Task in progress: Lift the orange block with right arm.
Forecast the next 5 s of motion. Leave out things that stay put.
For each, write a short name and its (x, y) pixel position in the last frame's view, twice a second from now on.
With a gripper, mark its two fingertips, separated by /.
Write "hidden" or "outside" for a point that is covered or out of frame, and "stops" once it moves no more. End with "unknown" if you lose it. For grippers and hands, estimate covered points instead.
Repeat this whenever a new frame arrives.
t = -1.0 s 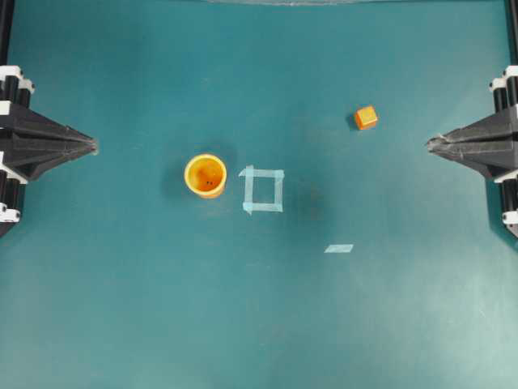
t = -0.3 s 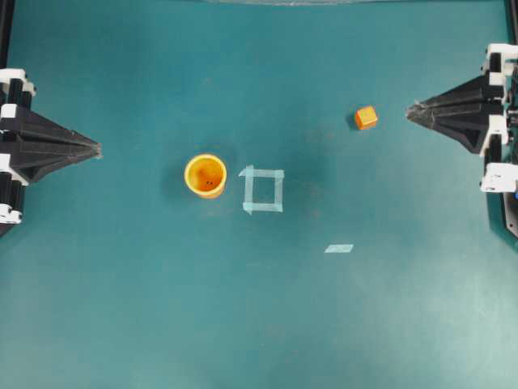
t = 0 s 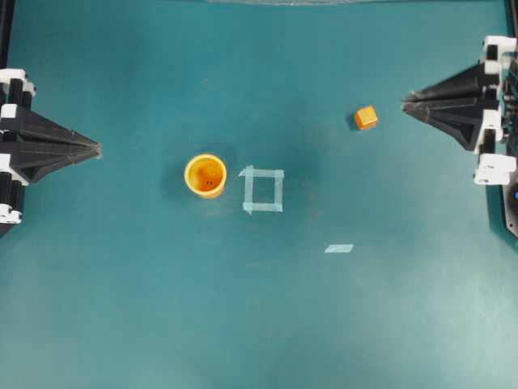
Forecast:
robot's right gripper: (406, 123)/(410, 89) (371, 113)/(388, 68) (355, 98)/(385, 70) (349, 100)/(388, 77) (353, 110)/(396, 93) (349, 118)/(392, 100) (351, 126)/(392, 108) (347, 129)/(387, 112) (344, 117)/(374, 106) (349, 90)/(383, 77) (356, 72)/(393, 59)

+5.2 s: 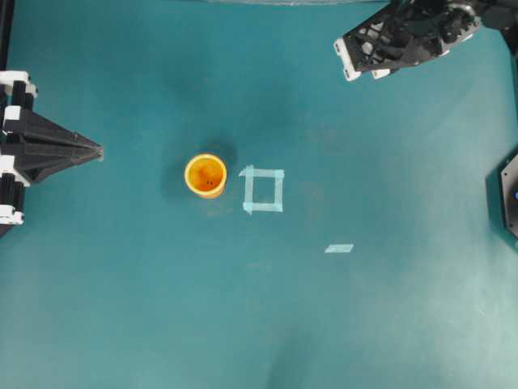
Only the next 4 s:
orange block: hidden hidden (389, 52) (392, 47) (397, 43) stops
robot's right gripper: (363, 69)/(401, 56) (376, 67)/(415, 53) (377, 59)/(417, 46) (380, 54)/(421, 41) (385, 50)/(427, 36) stops

